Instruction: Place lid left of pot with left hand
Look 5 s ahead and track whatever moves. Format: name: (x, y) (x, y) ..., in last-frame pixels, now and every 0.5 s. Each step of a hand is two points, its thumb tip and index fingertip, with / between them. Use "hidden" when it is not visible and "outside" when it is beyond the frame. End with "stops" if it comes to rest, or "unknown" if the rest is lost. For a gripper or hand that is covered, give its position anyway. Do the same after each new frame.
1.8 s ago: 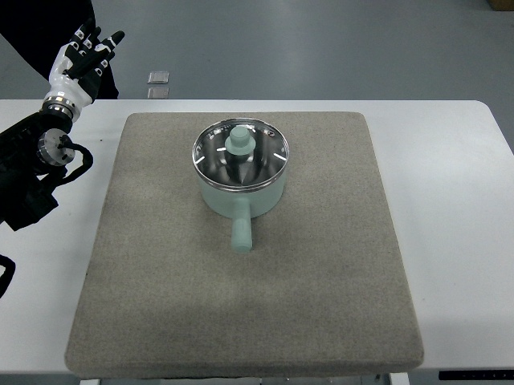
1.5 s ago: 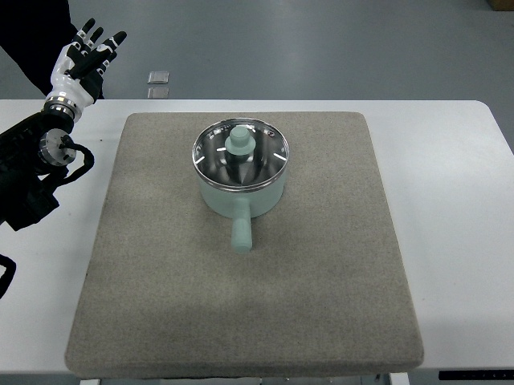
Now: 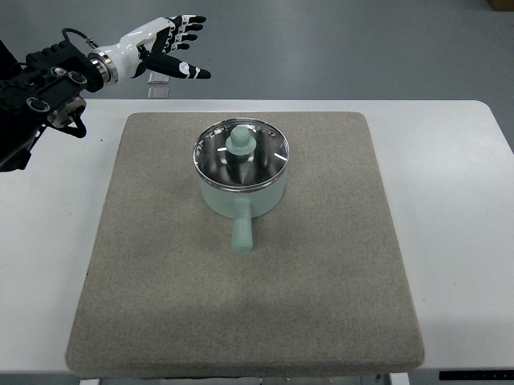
white and black robot hand: (210, 75)/(205, 18) (208, 111)/(241, 57) (205, 132)/(266, 94) (193, 135)/(260, 110) (191, 142)/(259, 119) (190, 150)/(258, 129) (192, 154)/(256, 136) (201, 153)/(256, 140) (214, 150)/(255, 142) (222, 145)/(251, 142) (226, 143)/(248, 142)

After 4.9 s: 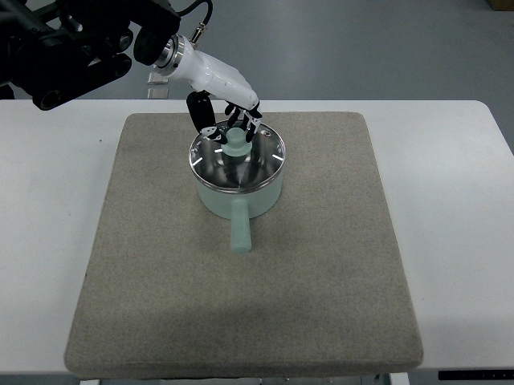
glass lid with green knob: (237, 155) (235, 156) (234, 155) (233, 133) (207, 121) (161, 115) (126, 113) (140, 133) (152, 144) (158, 143) (164, 141)
white and black robot hand: (226, 142)/(248, 141) (226, 147)/(247, 145) (226, 146)/(246, 144) (225, 123)/(245, 120) (198, 110)/(217, 105) (152, 105)/(170, 99) (116, 105)/(134, 98) (130, 126)/(146, 118) (144, 139)/(159, 131) (149, 137)/(165, 129) (155, 134)/(171, 127)

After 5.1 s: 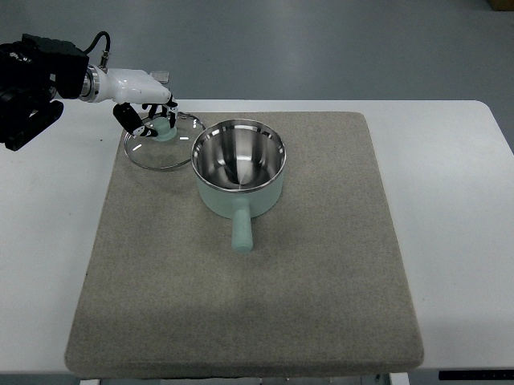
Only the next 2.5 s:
white and black robot hand: (157, 134)/(173, 127) (153, 137)/(181, 119) (159, 103)/(188, 55) (162, 68)/(175, 12) (160, 48)/(152, 6) (157, 29)/(129, 1)

